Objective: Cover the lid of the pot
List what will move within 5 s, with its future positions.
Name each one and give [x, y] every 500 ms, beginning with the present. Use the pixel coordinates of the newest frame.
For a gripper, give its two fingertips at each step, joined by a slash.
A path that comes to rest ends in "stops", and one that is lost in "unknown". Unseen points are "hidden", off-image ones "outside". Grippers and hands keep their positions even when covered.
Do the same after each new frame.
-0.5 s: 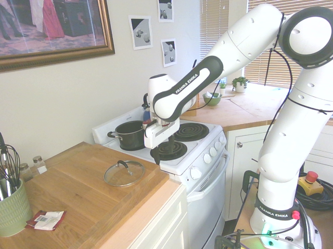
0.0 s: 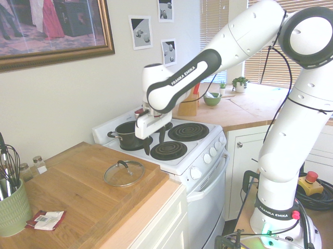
glass pot lid: [124, 173] [124, 173] [124, 173] [124, 173] [124, 173] [125, 172] [121, 157] [120, 129] [129, 119] [132, 123] [131, 125]
robot gripper: [148, 155]/[161, 144] [136, 162]/[150, 151] [124, 169]/[138, 158] [117, 173]/[130, 163] [119, 170]/[128, 164] [121, 168]/[125, 165] [117, 154]/[121, 151] [116, 125]/[120, 123] [125, 114]/[129, 113] [128, 118]/[132, 117] [127, 121]/[131, 120]

